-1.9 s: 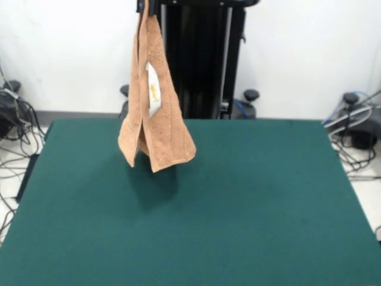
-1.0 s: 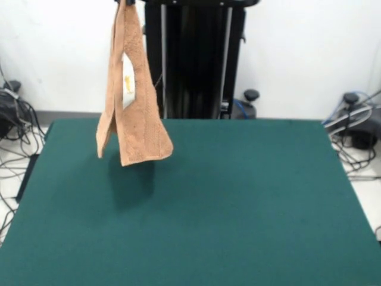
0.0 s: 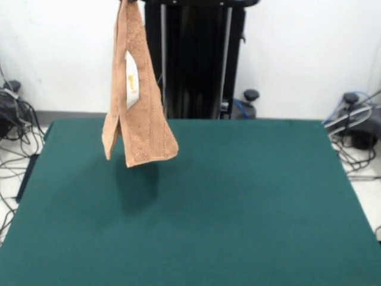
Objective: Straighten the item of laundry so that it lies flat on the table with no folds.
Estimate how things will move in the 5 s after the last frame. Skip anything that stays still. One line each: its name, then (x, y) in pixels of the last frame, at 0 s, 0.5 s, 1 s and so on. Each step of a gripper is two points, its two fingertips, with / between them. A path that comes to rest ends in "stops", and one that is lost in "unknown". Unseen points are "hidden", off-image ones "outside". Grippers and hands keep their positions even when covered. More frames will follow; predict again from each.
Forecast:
peach towel: (136, 99) (141, 107) (142, 173) stops
gripper: (130, 1)/(130, 1) (132, 1)/(128, 1) (141, 1)/outside outside (150, 18)/(124, 15) (166, 63)/(140, 62) (161, 83)/(136, 82) (162, 105)/(136, 104) (158, 122)/(133, 121) (161, 134)/(137, 133) (159, 139)/(136, 139)

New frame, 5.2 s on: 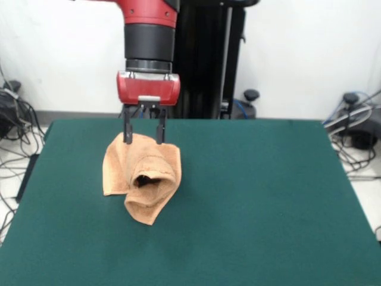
gripper: (159, 143)/(136, 143) (130, 148)/(106, 148) (102, 160)/(78, 160) (111, 171)/(87, 172) (140, 183)/(116, 185) (148, 189)/(125, 191) (144, 194)/(122, 197) (147, 197)/(125, 199) (139, 192)/(117, 195) (131, 179)/(111, 180) (111, 177)/(90, 178)

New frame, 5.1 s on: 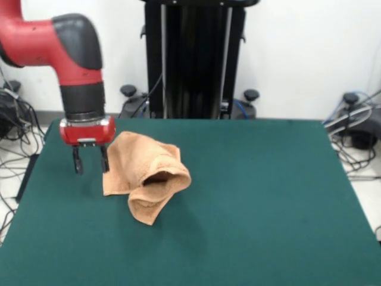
peach towel: (145, 173) (158, 169) (175, 178) (178, 180) stops
gripper: (108, 175)/(88, 176) (148, 135)/(136, 141) (208, 110)/(199, 124) (217, 127)/(206, 141) (216, 132)/(203, 145) (211, 137)/(199, 150) (199, 147)/(185, 160) (186, 160)/(172, 171) (187, 162)/(173, 174) (179, 162)/(164, 173) (153, 161)/(137, 171)

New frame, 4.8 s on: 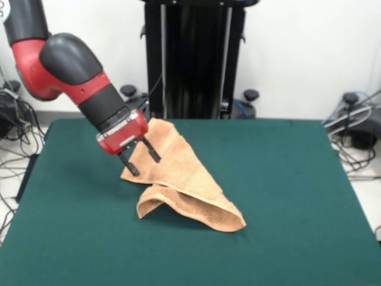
gripper: (160, 161)/(145, 172) (150, 162)/(135, 172) (162, 171)/(147, 181) (170, 173)/(155, 183) (161, 173)/(146, 183) (156, 173)/(141, 182) (156, 170)/(141, 179) (147, 168)/(131, 176) (139, 167)/(123, 175) stops

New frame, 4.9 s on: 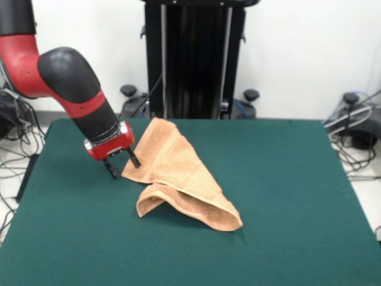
peach towel: (177, 180) (177, 180) (177, 180) (177, 180) (177, 180) (177, 180) (178, 180) (179, 180) (179, 180) (191, 174) (191, 174)
gripper: (138, 166)/(123, 174) (138, 166)/(122, 174) (135, 162)/(120, 170) (129, 153)/(114, 161) (129, 154)/(114, 161) (129, 154)/(114, 161) (131, 155)/(116, 161) (135, 156)/(121, 161) (165, 147)/(152, 154) (199, 129)/(187, 139) (202, 127)/(190, 136)

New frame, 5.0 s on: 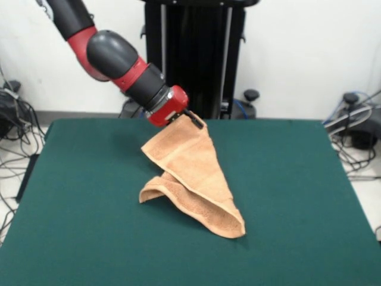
peach towel: (191, 174) (193, 178) (194, 180) (193, 181) stops
gripper: (201, 127)/(190, 137) (200, 134)/(188, 144) (200, 137)/(188, 146) (192, 145)/(179, 155) (181, 152)/(169, 160) (173, 156)/(160, 164) (172, 158)/(159, 167) (172, 159)/(159, 169) (163, 166)/(152, 174) (153, 174)/(153, 174) (153, 174)/(153, 174)

